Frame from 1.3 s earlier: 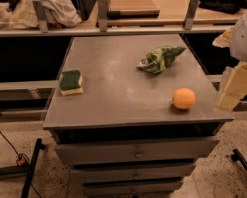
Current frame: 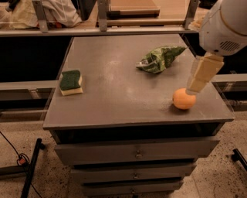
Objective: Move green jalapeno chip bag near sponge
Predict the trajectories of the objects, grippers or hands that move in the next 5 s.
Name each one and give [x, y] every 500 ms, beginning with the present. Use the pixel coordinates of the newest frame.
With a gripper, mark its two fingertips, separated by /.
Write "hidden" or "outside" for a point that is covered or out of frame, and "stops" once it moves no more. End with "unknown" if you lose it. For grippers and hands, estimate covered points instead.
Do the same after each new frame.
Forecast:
green jalapeno chip bag: [160, 60] [160, 60] [160, 60] [160, 60] [160, 60] [160, 60] [160, 60] [158, 60] [152, 59] [138, 59] [122, 62]
robot gripper: [189, 27]/[191, 93] [177, 18]/[177, 79] [173, 14]/[173, 74] [172, 13]/[175, 72] [169, 16]/[177, 68] [166, 18]/[179, 64] [162, 30]/[178, 65] [163, 43]/[171, 62] [159, 48]/[163, 60] [147, 47]/[150, 59] [131, 50]/[135, 61]

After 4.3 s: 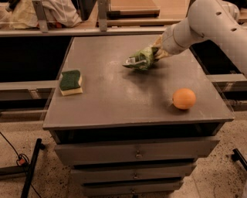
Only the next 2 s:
green jalapeno chip bag: [143, 58] [127, 61] [114, 67] [106, 73] [104, 78]
robot gripper: [152, 46]/[156, 58] [136, 49]/[140, 60] [123, 54]/[128, 64] [113, 57]/[119, 70] [107, 54]/[115, 74]

